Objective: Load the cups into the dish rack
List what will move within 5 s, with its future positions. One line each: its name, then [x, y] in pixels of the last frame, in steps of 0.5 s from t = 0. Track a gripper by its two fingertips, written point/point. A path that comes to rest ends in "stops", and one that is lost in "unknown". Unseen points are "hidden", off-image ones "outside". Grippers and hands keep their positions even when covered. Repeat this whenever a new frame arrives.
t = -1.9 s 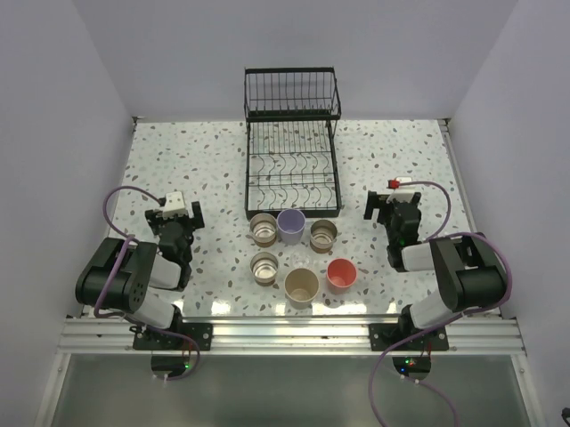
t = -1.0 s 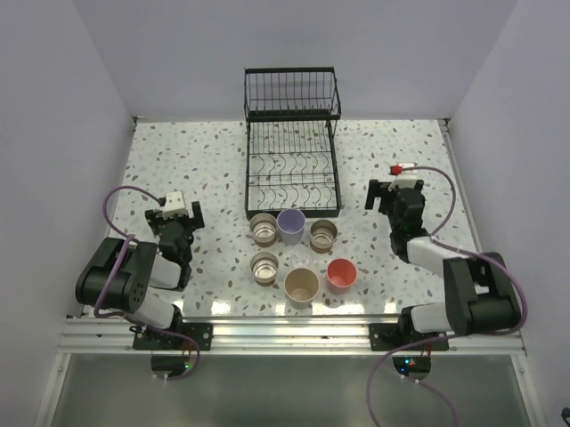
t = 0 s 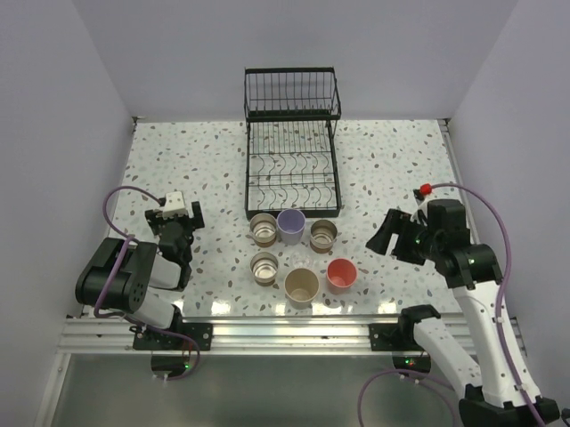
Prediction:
pink cup: [341, 276] [341, 276] [341, 276] [341, 275] [341, 274] [342, 252] [323, 225] [277, 183] [252, 171] [242, 177] [239, 174]
robot's left gripper: [161, 209]/[191, 204] [161, 209]/[191, 204] [161, 209]/[191, 204] [161, 209]/[191, 204] [160, 202]/[191, 197] [169, 158]/[200, 150] [195, 168]/[222, 161] [220, 176]/[232, 183] [222, 175]/[227, 187] [224, 163]/[225, 174] [224, 160]/[227, 172]
robot's right gripper: [368, 244]/[392, 250] [351, 271]/[373, 272] [349, 269]/[365, 269] [349, 273]/[356, 273] [356, 272]/[357, 272] [360, 248]/[361, 248] [344, 225]/[345, 225] [283, 178]/[283, 179] [270, 178]/[270, 178] [259, 188]/[259, 188] [257, 179]/[257, 179]

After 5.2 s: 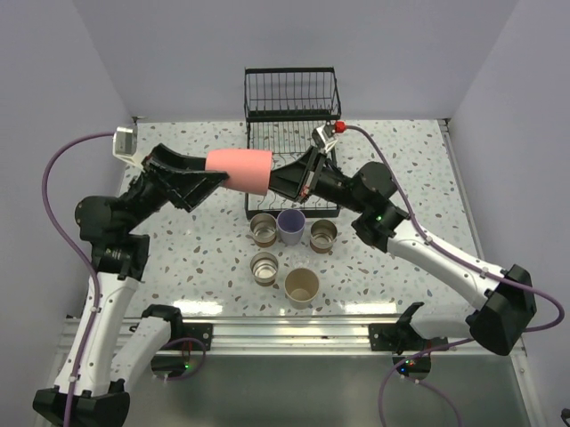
pink cup: [240, 171] [241, 174] [242, 170] [249, 170] [259, 164] [263, 162] [265, 159] [268, 151] stops
robot's left gripper: [223, 160]/[226, 171] [223, 158]/[226, 167] [223, 158]/[225, 167] [227, 157]/[230, 162] [229, 144]/[239, 144] [246, 156]/[263, 155] [247, 148]/[266, 148] [255, 143]/[273, 143] [256, 139]/[277, 139] [251, 141]/[279, 142] [226, 149]/[256, 143]
robot's right gripper: [257, 179]/[257, 179] [257, 184]/[257, 184] [256, 179]/[255, 180] [256, 185]/[257, 190] [298, 183]/[320, 195] [338, 205]/[368, 212] [344, 209]/[377, 215] [341, 211]/[374, 216] [341, 211]/[375, 216] [342, 211]/[375, 216] [316, 222]/[347, 223]

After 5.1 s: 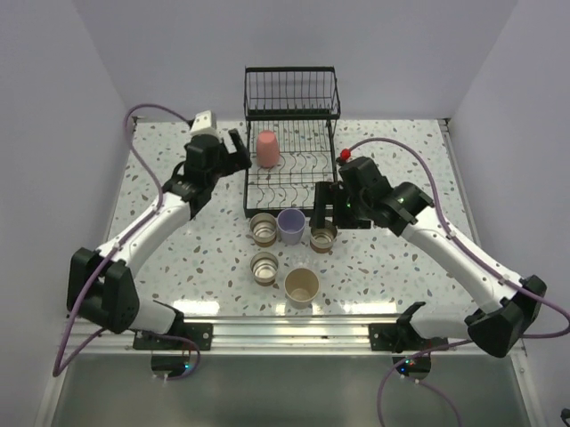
purple cup: [291, 226] [291, 226] [289, 225] [288, 225] [288, 225] [288, 225] [290, 221] [303, 196] [311, 173] [301, 169] [299, 167]
robot's left gripper: [219, 160]/[249, 152] [218, 203]/[245, 197] [213, 212]/[241, 206] [218, 212]/[246, 207] [220, 213]/[248, 208] [219, 211]/[247, 207] [218, 210]/[246, 205] [198, 195]/[228, 187] [217, 184]/[239, 176] [240, 179]/[253, 170] [240, 179]/[257, 172]
robot's right gripper: [312, 223]/[342, 223] [297, 223]/[311, 222] [295, 222]/[306, 222] [294, 216]/[302, 215] [296, 214]/[307, 213] [298, 218]/[304, 218] [302, 218]/[303, 218] [328, 188]/[328, 188] [333, 174]/[333, 174] [321, 180]/[321, 180] [318, 178]/[319, 178]

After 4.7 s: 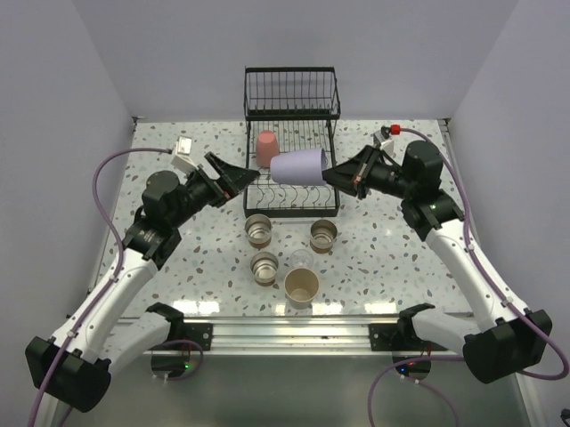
purple cup: [299, 167] [298, 166] [288, 169] [280, 170] [278, 172] [276, 170] [275, 168] [277, 169] [282, 156] [295, 153] [299, 156]
robot's left gripper: [242, 183]/[258, 173] [244, 174]/[257, 171] [256, 172]/[257, 175] [256, 170]/[260, 172] [253, 170]/[259, 170] [259, 168]/[262, 171] [261, 167]/[262, 170] [261, 167]/[262, 168] [263, 156]/[268, 157] [272, 146]/[288, 144] [286, 153]/[305, 153]
robot's right gripper: [320, 176]/[320, 176] [318, 176]/[318, 176] [307, 178]/[307, 178] [300, 180]/[300, 180] [298, 180]/[298, 180] [293, 174]/[293, 174] [292, 180]/[292, 180] [291, 178]/[291, 178] [300, 174]/[311, 194] [338, 188]/[361, 202] [350, 204]/[377, 214]

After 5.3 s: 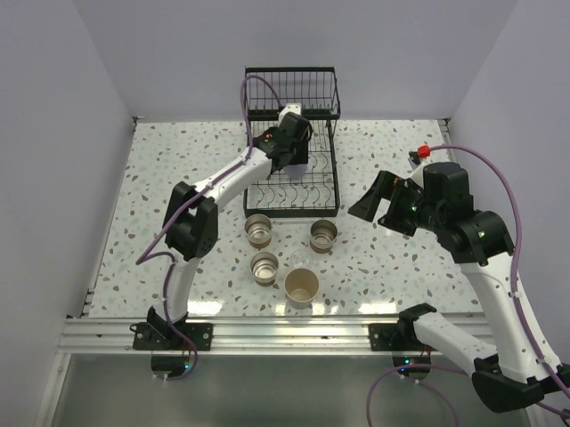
robot's left gripper: [283, 156]/[301, 156] [288, 149]/[306, 149] [286, 147]/[305, 148] [282, 147]/[310, 148] [269, 133]/[301, 132] [234, 159]/[268, 155] [214, 189]/[247, 183] [211, 200]/[243, 193] [208, 204]/[240, 198] [211, 205]/[243, 200] [214, 199]/[247, 195]
robot's right gripper: [351, 210]/[379, 219] [352, 212]/[379, 222] [351, 211]/[379, 221] [351, 212]/[379, 223] [350, 216]/[378, 225] [306, 261]/[333, 255] [297, 287]/[322, 276] [307, 287]/[324, 279] [306, 284]/[317, 280] [311, 282]/[311, 282] [314, 279]/[315, 279]

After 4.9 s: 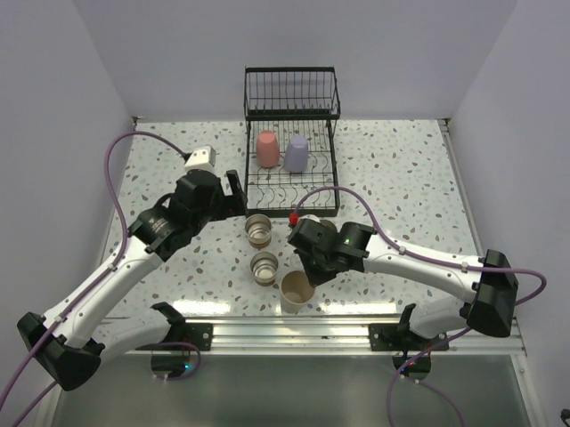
beige cup: [297, 292] [300, 261] [298, 219] [294, 188] [292, 169] [289, 159] [283, 159] [275, 167] [275, 167] [274, 158] [266, 144]
robot's left gripper: [213, 202]/[245, 198] [218, 189]/[251, 187] [229, 182]/[261, 183] [230, 167]/[261, 168] [243, 170]/[252, 171] [252, 168]/[245, 177] [257, 163]/[251, 171] [265, 162]/[259, 169] [261, 163]/[258, 168] [261, 147]/[265, 150] [240, 136]/[260, 134]
robot's right gripper: [312, 281]/[313, 281] [317, 252]/[318, 252] [320, 215]/[320, 215] [317, 191]/[318, 191] [315, 174]/[315, 174] [316, 170]/[316, 170] [308, 172]/[308, 172] [302, 178]/[302, 178] [302, 178]/[302, 179] [327, 168]/[345, 184] [350, 190]/[378, 200]

